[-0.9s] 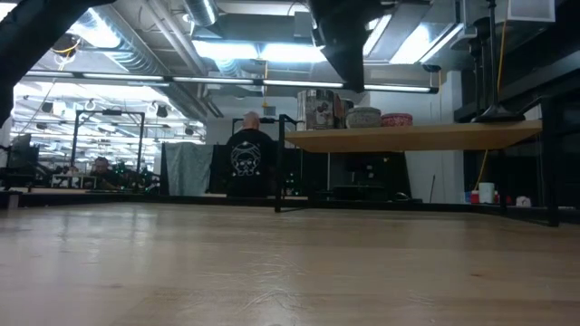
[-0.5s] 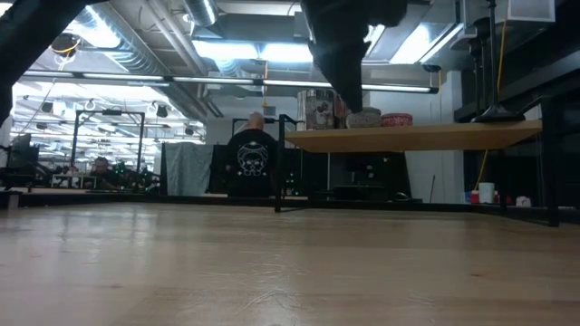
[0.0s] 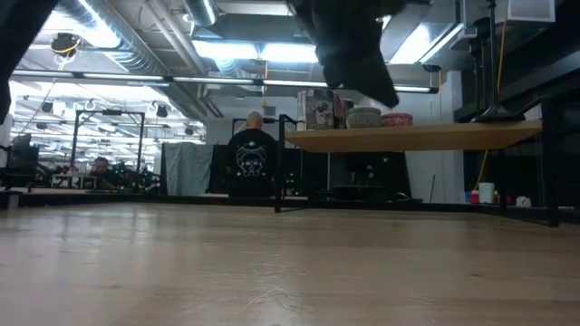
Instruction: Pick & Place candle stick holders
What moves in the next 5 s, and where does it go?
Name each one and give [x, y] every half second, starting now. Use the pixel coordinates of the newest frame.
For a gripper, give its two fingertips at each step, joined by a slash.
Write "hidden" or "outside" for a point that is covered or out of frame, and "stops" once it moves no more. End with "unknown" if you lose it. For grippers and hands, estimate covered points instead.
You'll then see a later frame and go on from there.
robot's left gripper: [394, 108]/[394, 107] [306, 51]/[305, 51] [216, 29]/[216, 29] [178, 60]/[178, 60] [168, 74]/[167, 74] [156, 84]/[156, 84] [145, 73]/[145, 73] [140, 72]/[140, 72] stops

